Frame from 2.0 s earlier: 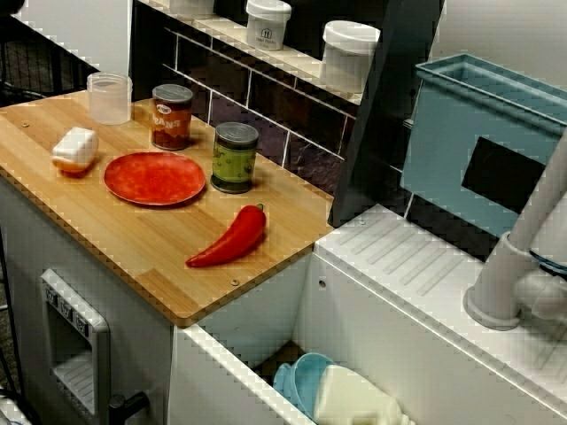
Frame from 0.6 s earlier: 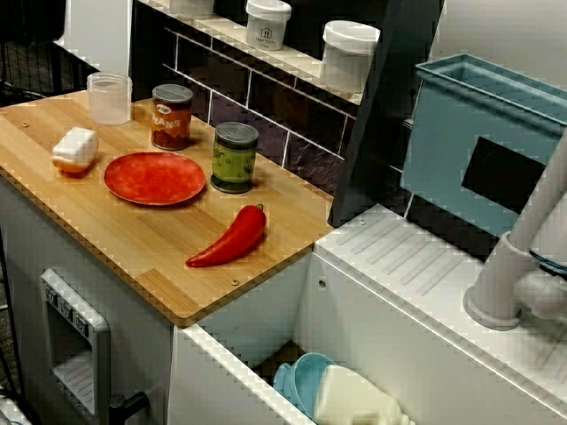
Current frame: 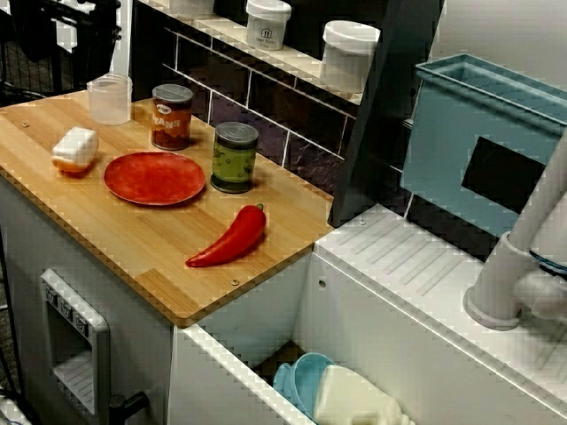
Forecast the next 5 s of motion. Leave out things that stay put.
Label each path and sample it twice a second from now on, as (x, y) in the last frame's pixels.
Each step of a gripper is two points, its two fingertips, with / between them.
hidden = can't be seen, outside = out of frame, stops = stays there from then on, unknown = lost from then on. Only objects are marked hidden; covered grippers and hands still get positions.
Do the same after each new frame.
white and orange toy sushi: (75, 151) (75, 151) (75, 151) (75, 151) (75, 151) (75, 151) (75, 151) (75, 149) (75, 148) (74, 146) (79, 114)
black robot gripper: (36, 59)/(90, 81) (41, 80)/(92, 101) (53, 101)/(101, 122) (49, 110)/(98, 127) (49, 124)/(99, 137) (47, 138)/(97, 154) (49, 142)/(99, 157) (50, 141)/(96, 156) (52, 140)/(93, 155) (54, 139)/(90, 154) (60, 107)/(95, 121)

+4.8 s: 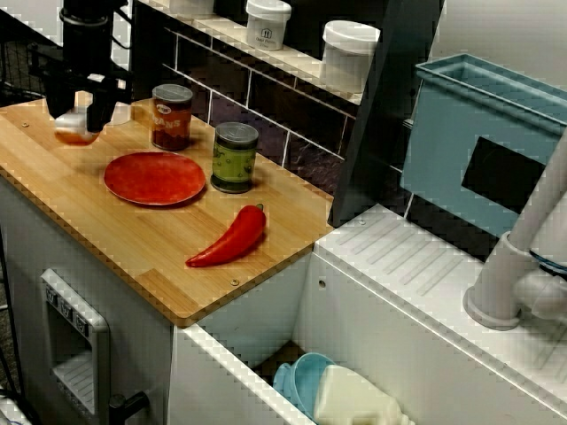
white and orange toy sushi: (78, 125) (81, 98) (78, 78) (74, 86) (69, 94) (64, 101) (57, 104) (53, 107) (50, 110) (46, 112) (43, 115)
black robot gripper: (58, 117)/(94, 132) (63, 91)/(96, 105) (60, 71)/(93, 85) (59, 79)/(89, 95) (57, 88)/(84, 106) (55, 95)/(79, 115) (48, 98)/(70, 119) (46, 100)/(68, 120) (47, 99)/(73, 121) (49, 98)/(78, 121) (50, 97)/(83, 121)

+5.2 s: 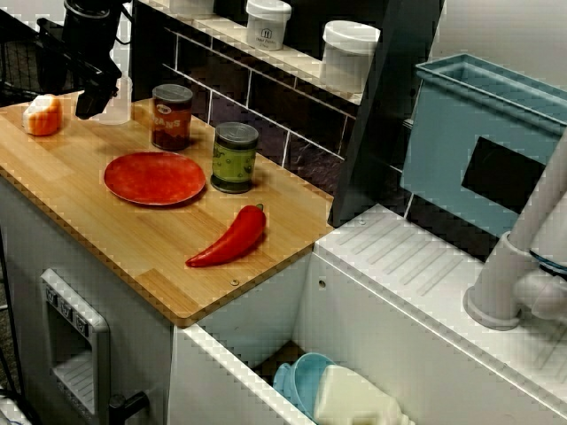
black robot gripper: (48, 93)/(82, 119) (64, 83)/(106, 103) (92, 94)/(136, 115) (120, 117)/(167, 139) (148, 140)/(198, 164) (172, 137)/(223, 159) (175, 97)/(225, 114) (178, 91)/(226, 108) (163, 92)/(206, 113) (151, 99)/(190, 124) (147, 99)/(186, 123)

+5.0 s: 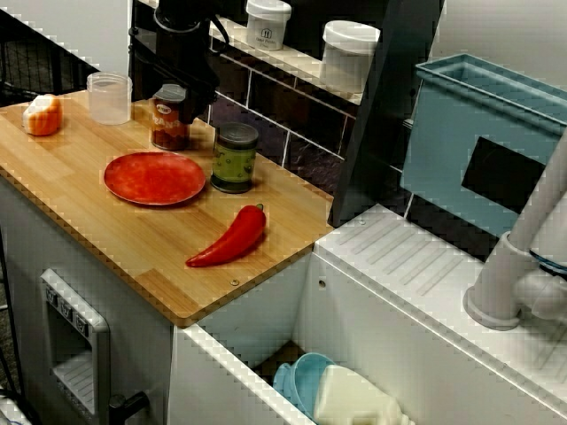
green can: (234, 158) (234, 158) (236, 158) (242, 162) (253, 169) (253, 169) (253, 169) (253, 169) (260, 174) (275, 183) (275, 183)
black robot gripper: (147, 99)/(186, 123) (148, 99)/(189, 122) (155, 106)/(196, 127) (166, 125)/(208, 146) (172, 145)/(217, 165) (165, 129)/(210, 147) (169, 123)/(213, 140) (173, 116)/(216, 133) (185, 141)/(229, 158) (186, 172)/(230, 189) (188, 164)/(231, 181)

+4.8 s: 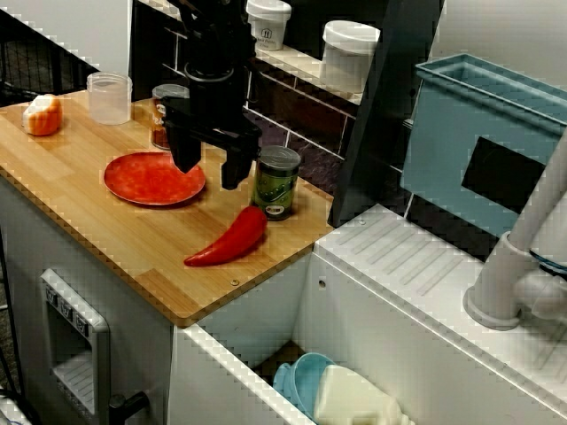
green can: (275, 183) (275, 183) (275, 183) (275, 183) (275, 183) (293, 195) (297, 197) (297, 197) (297, 197) (305, 205) (316, 216)
black robot gripper: (185, 172)/(229, 189) (191, 153)/(234, 169) (197, 135)/(240, 150) (200, 139)/(243, 154) (201, 159)/(245, 172) (211, 180)/(253, 191) (211, 180)/(254, 191) (216, 171)/(259, 182) (221, 162)/(265, 174) (226, 180)/(270, 192) (229, 206)/(273, 218)

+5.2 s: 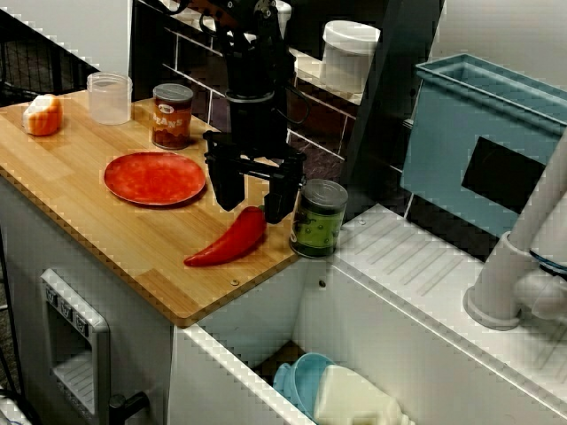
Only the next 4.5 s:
green can: (318, 219) (318, 219) (318, 219) (318, 219) (320, 260) (322, 311) (324, 362) (325, 382) stops
black robot gripper: (229, 210)/(273, 222) (218, 195)/(261, 207) (226, 190)/(270, 202) (240, 188)/(285, 200) (231, 185)/(276, 197) (216, 181)/(260, 192) (201, 178)/(245, 188) (200, 184)/(244, 196) (208, 198)/(252, 212) (214, 209)/(260, 225)

